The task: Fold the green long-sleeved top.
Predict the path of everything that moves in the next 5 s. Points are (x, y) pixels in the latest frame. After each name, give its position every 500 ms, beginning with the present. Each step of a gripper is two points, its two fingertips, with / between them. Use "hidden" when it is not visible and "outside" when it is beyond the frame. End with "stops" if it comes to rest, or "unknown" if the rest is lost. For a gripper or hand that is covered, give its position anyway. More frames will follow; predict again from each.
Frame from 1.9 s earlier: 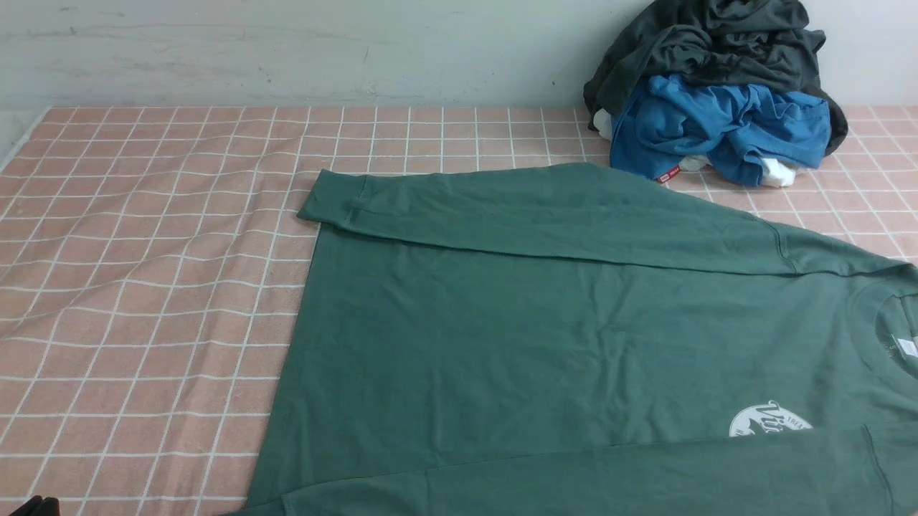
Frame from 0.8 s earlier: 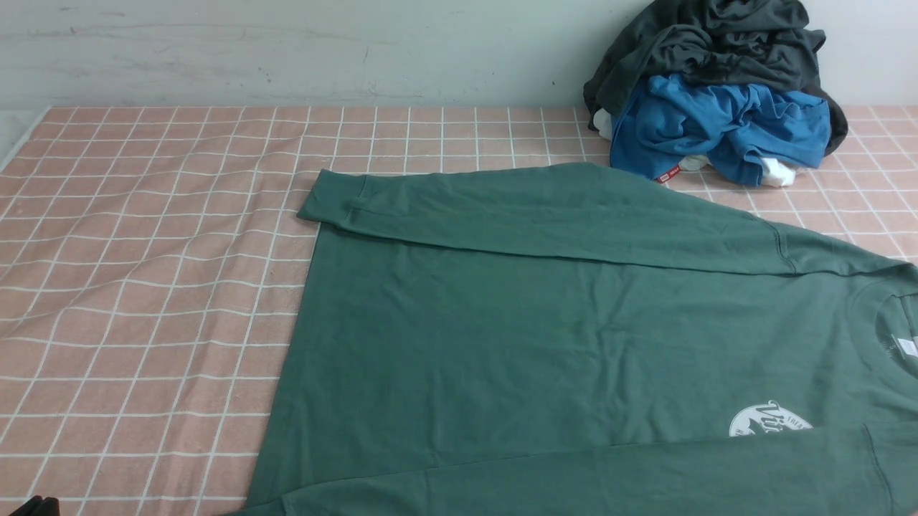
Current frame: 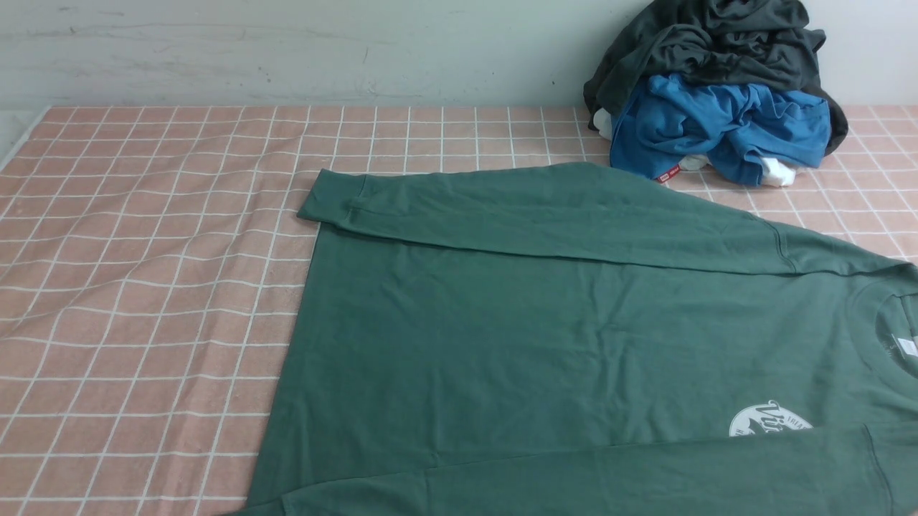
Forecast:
robot's left gripper: outside (20, 378)/(20, 378) outside outside (276, 333)/(277, 333) (309, 246)/(310, 246) (308, 265)/(309, 265) (316, 277)/(316, 278) (321, 273)/(322, 274) stops
robot's right gripper: outside outside (803, 440)/(803, 439) (789, 422)/(789, 422) (790, 420)/(791, 420) (802, 418)/(802, 418) (814, 410)/(836, 405) (811, 417)/(849, 416) (826, 394)/(827, 394) (834, 409)/(865, 409) (843, 407)/(846, 407)

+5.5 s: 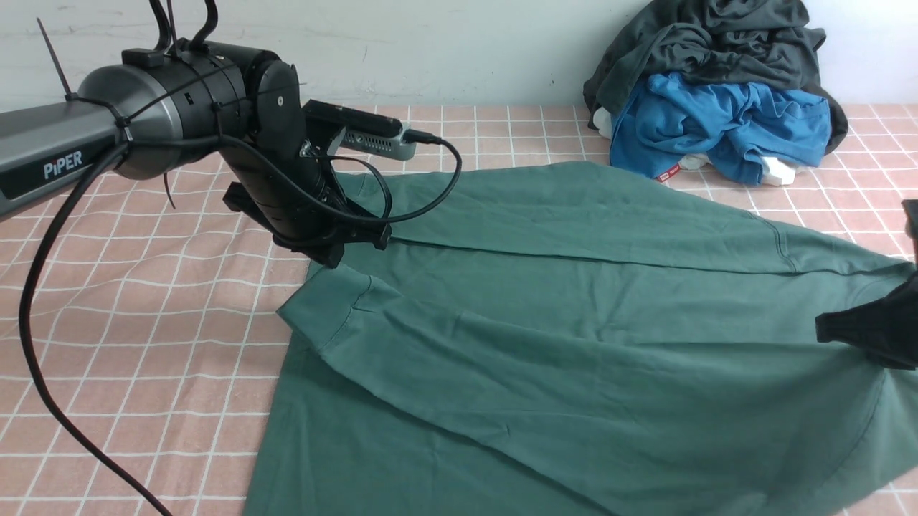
robot's left gripper: (334, 256)/(334, 256) (334, 247)/(346, 250) (287, 201)/(332, 202) (319, 192)/(325, 192) (324, 200)/(325, 201) (289, 309)/(290, 309) (240, 324)/(287, 339) outside outside (239, 486)/(239, 488) (245, 480)/(246, 481)
robot's right gripper: (879, 349)/(881, 349) (892, 346)/(901, 346) (821, 354)/(848, 353) (744, 381)/(767, 377) (778, 364)/(800, 356) (776, 352)/(799, 345) (776, 365)/(799, 359) (712, 382)/(732, 375) (715, 364)/(734, 355) (816, 490)/(837, 452) outside/(862, 473)

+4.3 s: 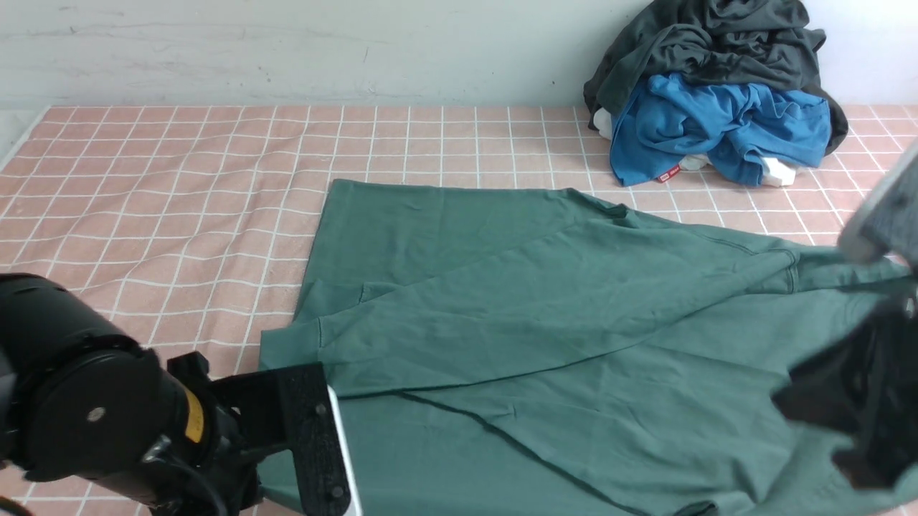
green long-sleeved top: (582, 364) (584, 363) (584, 359) (569, 298) (577, 254) (577, 259) (577, 264) (577, 264) (577, 264) (589, 257) (555, 252)
robot's left gripper: (244, 495)/(245, 496) (244, 480)/(245, 481) (246, 482)/(247, 483) (248, 300)/(250, 301) (313, 151)/(314, 152) (297, 126)/(326, 135) (329, 186)/(333, 188) (305, 159)/(305, 159) (265, 272)/(265, 272) (83, 383)/(83, 383) (121, 385)/(121, 385)
robot's right gripper: (786, 408)/(801, 388) outside/(868, 451) (862, 513)/(863, 491) (869, 328)/(870, 327) (774, 198)/(775, 196) (775, 184)/(802, 172) (654, 221)/(654, 220) (913, 230)/outside (889, 320)/outside outside (600, 103)/(604, 101)

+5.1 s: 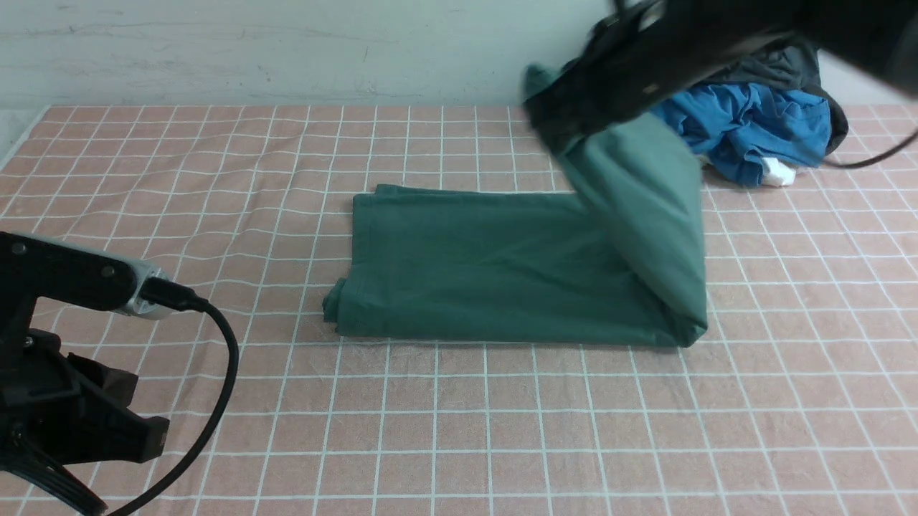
green long-sleeved top: (542, 252) (506, 269) stops
robot's left gripper: (123, 386)/(123, 386) (125, 387)/(125, 387) (139, 383)/(139, 383) (139, 383)/(139, 383) (139, 383)/(139, 383) (139, 383)/(139, 383) (140, 385)/(140, 385) (141, 385)/(141, 385) (141, 386)/(141, 386) (33, 506)/(33, 506) outside
robot's right gripper: (534, 134)/(538, 133) (368, 207)/(399, 193) (340, 317)/(341, 317) (381, 89)/(381, 89) (562, 413)/(562, 413) (742, 486)/(742, 486) outside outside stops

